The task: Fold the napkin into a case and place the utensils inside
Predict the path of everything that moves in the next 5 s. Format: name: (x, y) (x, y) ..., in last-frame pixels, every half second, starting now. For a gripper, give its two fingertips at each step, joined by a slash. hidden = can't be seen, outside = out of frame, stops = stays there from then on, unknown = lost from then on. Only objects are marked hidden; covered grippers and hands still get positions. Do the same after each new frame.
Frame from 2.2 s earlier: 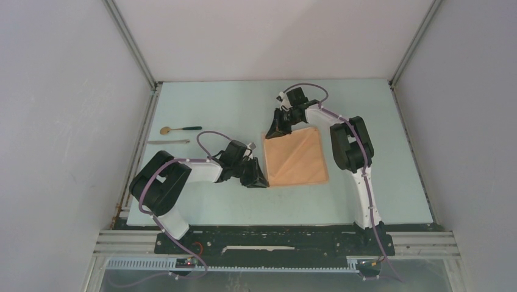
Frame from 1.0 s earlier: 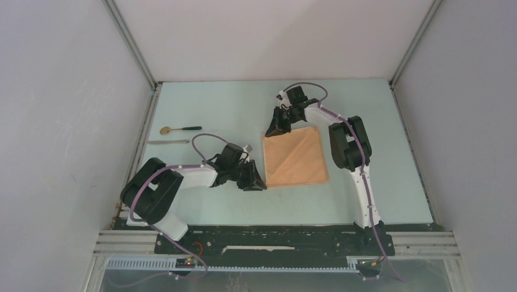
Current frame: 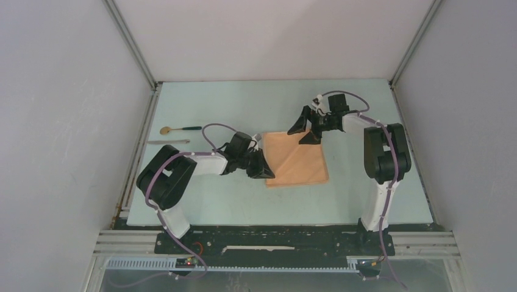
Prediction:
robot's left gripper: (273, 177)/(274, 176) (271, 180)/(271, 180) (271, 181)/(271, 181) (271, 181)/(271, 181) (268, 168)/(277, 164) (256, 134)/(267, 130) (259, 141)/(265, 138) (264, 141)/(267, 140) stops
robot's right gripper: (288, 133)/(298, 142) (289, 128)/(297, 137) (296, 124)/(302, 135) (305, 116)/(308, 129) (315, 104)/(325, 116) (288, 171)/(308, 171) (278, 179)/(293, 176) (254, 178)/(264, 173) (260, 181)/(267, 177) (267, 180)/(269, 179) (267, 181)/(270, 180)

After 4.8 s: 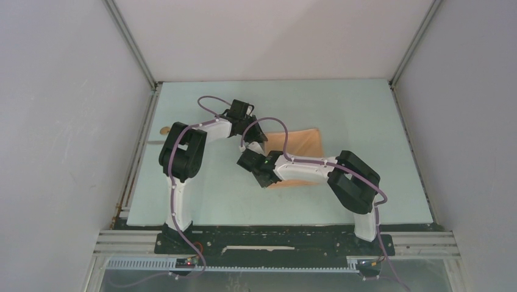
robot's left gripper: (264, 141)/(267, 139) (264, 141)/(267, 140) (264, 141)/(266, 139) (264, 141)/(266, 139) (264, 141)/(266, 139) (258, 141)/(268, 134) (253, 147)/(264, 135) stops

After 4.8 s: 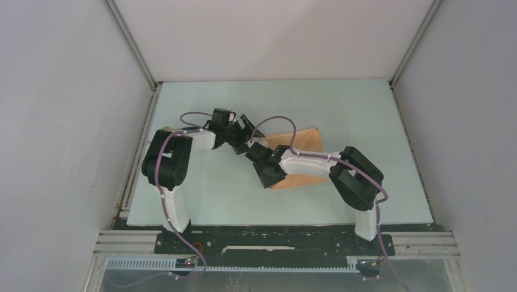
orange cloth napkin: (296, 158) (296, 158) (297, 158) (298, 157) (298, 157) (298, 157) (297, 157) (267, 160) (215, 165) (215, 174) (236, 170)
robot's left gripper: (253, 148)/(264, 136) (253, 148)/(264, 136) (254, 149)/(265, 135) (265, 150)/(272, 141) (266, 146)/(270, 140) (264, 139)/(267, 136) (265, 138)/(266, 138) (256, 134)/(256, 134) (205, 122)/(205, 122) (237, 135)/(237, 135) (263, 139)/(263, 139)
robot's right gripper: (268, 185)/(275, 182) (274, 182)/(274, 182) (273, 179)/(273, 179) (275, 175)/(275, 175) (275, 172)/(275, 172) (275, 172)/(275, 172) (275, 173)/(275, 173) (267, 177)/(267, 177) (212, 182)/(212, 182) (244, 186)/(244, 186) (264, 187)/(264, 187)

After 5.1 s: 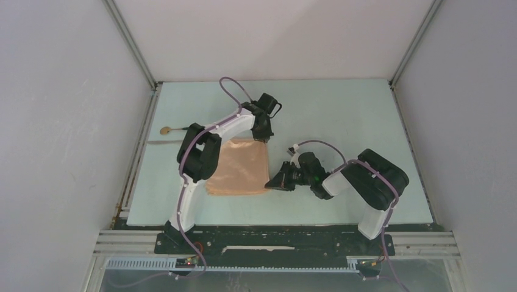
robot's left gripper: (266, 140)/(266, 140) (259, 128)/(276, 124) (263, 175)/(273, 176) (265, 184)/(271, 185) (266, 186)/(270, 186) (269, 187)/(269, 187) (266, 190)/(270, 191) (268, 190)/(268, 190) (274, 188)/(274, 188) (274, 190)/(274, 190) (267, 180)/(274, 181)
robot's right gripper: (265, 186)/(265, 186) (273, 190)/(283, 193) (277, 191)/(282, 193) (274, 188)/(278, 190) (273, 186)/(275, 187) (273, 188)/(273, 188) (273, 188)/(273, 188) (273, 189)/(273, 189) (273, 189)/(273, 189) (273, 189)/(273, 189) (275, 188)/(280, 190)

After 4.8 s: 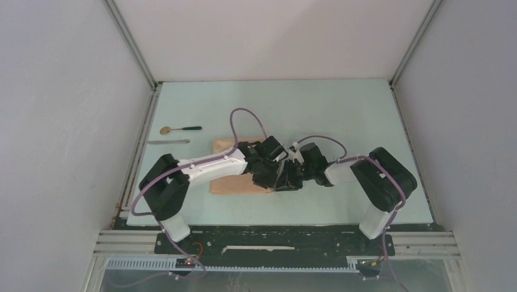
orange cloth napkin: (243, 165) (243, 165) (244, 166) (251, 165) (261, 163) stops
robot's left gripper: (268, 187)/(274, 189) (250, 175)/(258, 176) (238, 167)/(247, 167) (234, 165)/(243, 165) (232, 165)/(241, 162) (231, 155)/(234, 153) (236, 153)/(236, 153) (231, 157)/(231, 157) (228, 157)/(229, 156) (226, 154)/(229, 152) (220, 154)/(226, 149)
robot's right gripper: (272, 188)/(275, 189) (273, 188)/(281, 191) (272, 191)/(274, 191) (286, 186)/(286, 186) (303, 166)/(304, 166) (292, 149)/(304, 147) (246, 170)/(256, 174) (281, 149)/(289, 156) (295, 158)/(303, 166) (293, 157)/(303, 163) (247, 175)/(260, 166)

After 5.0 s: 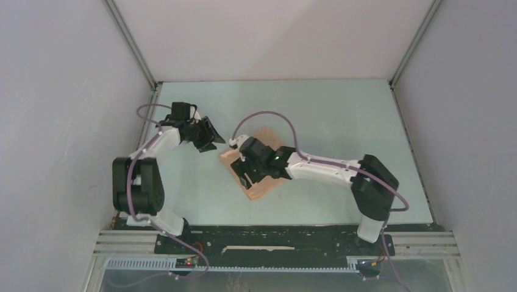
robot's left gripper: (216, 147)/(224, 142) (213, 154)/(221, 148) (214, 157)/(222, 151) (213, 158)/(221, 151) (217, 166)/(225, 154) (218, 165)/(224, 152) (214, 165)/(222, 153) (214, 166)/(222, 154) (214, 167)/(222, 155) (216, 168)/(223, 155) (223, 166)/(228, 155)
robot's right gripper: (244, 181)/(257, 171) (248, 198)/(258, 185) (249, 198)/(257, 189) (255, 192)/(255, 192) (259, 178)/(259, 178) (253, 178)/(253, 178) (252, 196)/(261, 188) (251, 195)/(258, 187) (257, 190)/(257, 190) (262, 186)/(262, 186) (259, 180)/(259, 180)

